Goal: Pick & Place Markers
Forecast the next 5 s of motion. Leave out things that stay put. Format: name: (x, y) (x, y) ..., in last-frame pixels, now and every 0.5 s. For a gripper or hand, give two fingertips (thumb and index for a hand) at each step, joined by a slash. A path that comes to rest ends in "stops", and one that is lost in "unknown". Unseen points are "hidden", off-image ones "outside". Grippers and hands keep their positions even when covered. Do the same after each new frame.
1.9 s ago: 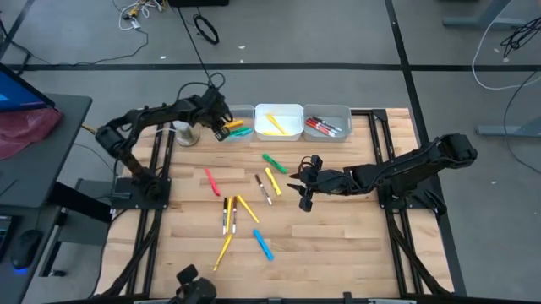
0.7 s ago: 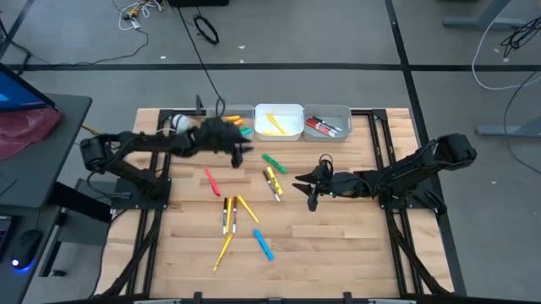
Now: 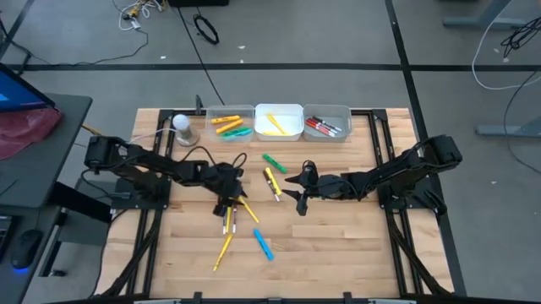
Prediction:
thin yellow pen: (248, 209) (249, 209) (253, 199) (253, 196) (253, 196) (253, 195) (259, 179) (269, 154) (279, 128) (283, 123) (283, 123)
human hand: outside outside outside outside outside outside outside outside (265, 275)/(249, 274) (263, 287)/(247, 289) outside
robot's left gripper: (247, 198)/(244, 205) (247, 199)/(245, 204) (249, 195)/(249, 196) (251, 181)/(250, 184) (255, 189)/(251, 198) (251, 195)/(251, 196) (257, 169)/(256, 171) (272, 124)/(271, 125) (274, 120)/(272, 123) (282, 109)/(280, 118) (268, 144)/(268, 145)
robot's right gripper: (282, 190)/(285, 180) (282, 190)/(285, 181) (287, 192)/(289, 183) (295, 189)/(298, 179) (295, 189)/(297, 179) (294, 189)/(297, 179) (295, 190)/(297, 180) (296, 194)/(299, 185) (297, 192)/(299, 183) (296, 192)/(299, 182) (299, 189)/(303, 180)

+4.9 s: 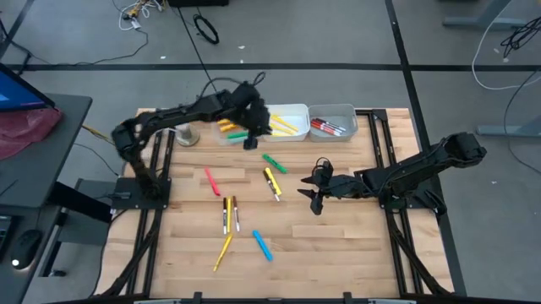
black-capped white marker: (225, 215) (225, 215) (225, 215) (225, 215) (225, 215) (223, 215) (218, 216) (209, 217) (255, 206) (272, 202) (290, 188)
robot's left gripper: (272, 133)/(271, 136) (251, 175)/(251, 176) (236, 191)/(236, 191) (225, 205)/(225, 205) (216, 208)/(221, 212) (219, 208)/(226, 212) (217, 212)/(219, 213) (213, 214)/(214, 215) (257, 202)/(258, 204) (280, 200)/(280, 202) (279, 198)/(279, 204)
robot's right gripper: (298, 190)/(301, 181) (299, 186)/(302, 178) (297, 190)/(299, 180) (305, 194)/(309, 184) (296, 207)/(299, 196) (296, 206)/(299, 196) (296, 206)/(299, 196) (296, 204)/(299, 194) (277, 212)/(279, 201) (263, 215)/(263, 204) (268, 209)/(268, 208)

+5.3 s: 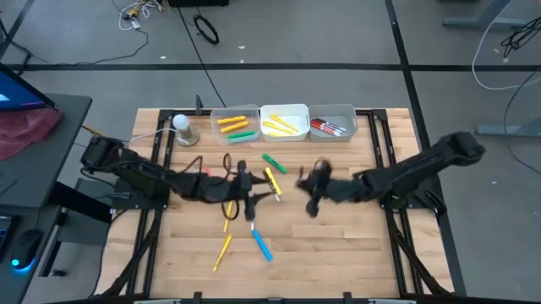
black-capped white marker: (301, 180) (322, 125) (330, 122) stops
robot's left gripper: (271, 181)/(273, 192) (256, 145)/(260, 152) (252, 127)/(256, 132) (253, 128)/(257, 133) (257, 136)/(261, 141) (259, 141)/(262, 146) (255, 156)/(257, 163) (245, 189)/(247, 196) (223, 210)/(227, 215) (226, 209)/(231, 216) (227, 210)/(228, 212)
robot's right gripper: (295, 185)/(295, 184) (323, 132)/(324, 131) (329, 126)/(330, 126) (338, 131)/(339, 130) (340, 128)/(342, 126) (332, 117)/(334, 116) (299, 137)/(299, 136) (286, 186)/(286, 186) (292, 191)/(292, 191) stops

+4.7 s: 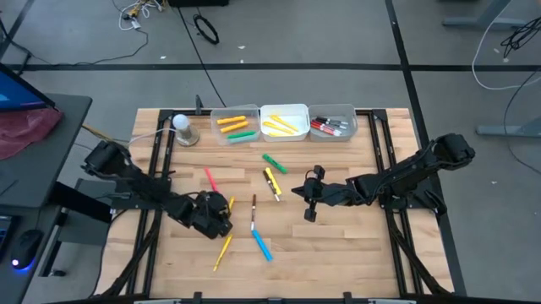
thin yellow pen: (227, 215) (227, 211) (258, 205) (262, 202) (266, 200) (283, 181) (283, 130) (285, 118) stops
robot's left gripper: (226, 208)/(230, 213) (227, 211)/(228, 212) (260, 203)/(260, 205) (272, 194)/(272, 196) (272, 193)/(272, 195) (271, 187)/(272, 197) (261, 179)/(264, 189) stops
robot's right gripper: (292, 191)/(292, 190) (292, 191)/(292, 190) (286, 193)/(287, 192) (264, 201)/(266, 190) (260, 201)/(260, 196) (274, 184)/(274, 183) (284, 133)/(284, 132) (286, 125)/(286, 124) (292, 127)/(293, 126) (292, 126)/(293, 123) (281, 118)/(281, 118)

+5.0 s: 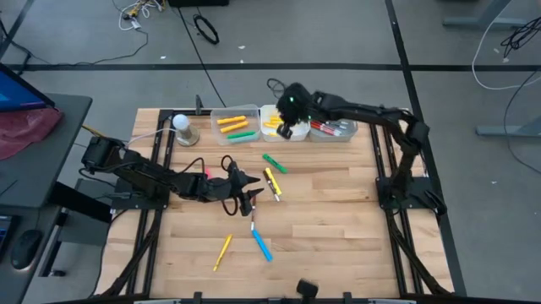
blue marker: (262, 246) (262, 246) (262, 246) (262, 246) (262, 246) (262, 246) (262, 246) (263, 249) (251, 172) hidden hidden
robot's left gripper: (261, 181)/(264, 190) (232, 174)/(237, 183) (212, 197)/(216, 205) (226, 225)/(226, 236) (255, 239)/(248, 248) (262, 239)/(254, 245) (262, 238)/(255, 244) (261, 243)/(258, 246) (250, 171)/(249, 175) (226, 126)/(227, 129) (228, 128)/(227, 132)
robot's right gripper: (281, 118)/(281, 118) (278, 170)/(278, 170) (293, 198)/(293, 198) (292, 194)/(292, 194) (292, 193)/(292, 193) (293, 193)/(293, 193) (293, 191)/(293, 191) (293, 191)/(293, 191) (293, 191)/(293, 191) (293, 185)/(293, 185) (293, 186)/(293, 186)

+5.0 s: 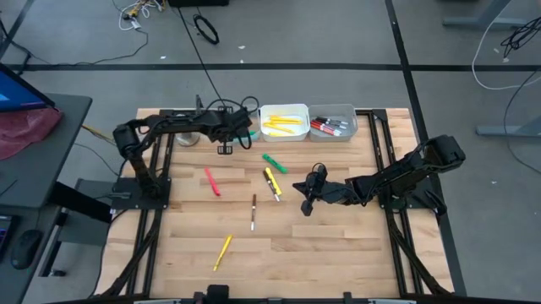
dark-brown-capped white marker: (271, 186) (271, 186) (271, 186) (271, 186) (271, 186) (271, 186) (271, 186) (271, 186) (271, 185) (267, 189) (262, 194)
robot's left gripper: (228, 128)/(227, 132) (234, 125)/(235, 131) (236, 123)/(238, 129) (245, 147)/(245, 148) (250, 184)/(250, 185) (255, 185)/(255, 186) (252, 174)/(252, 174) (237, 172)/(237, 172) stops
robot's right gripper: (293, 186)/(293, 186) (293, 186)/(293, 186) (293, 186)/(293, 186) (293, 189)/(294, 189) (291, 193)/(292, 191) (284, 193)/(288, 184) (282, 191)/(287, 181) (280, 194)/(285, 184) (273, 208)/(275, 197) (271, 207)/(273, 197) (265, 201)/(267, 193)

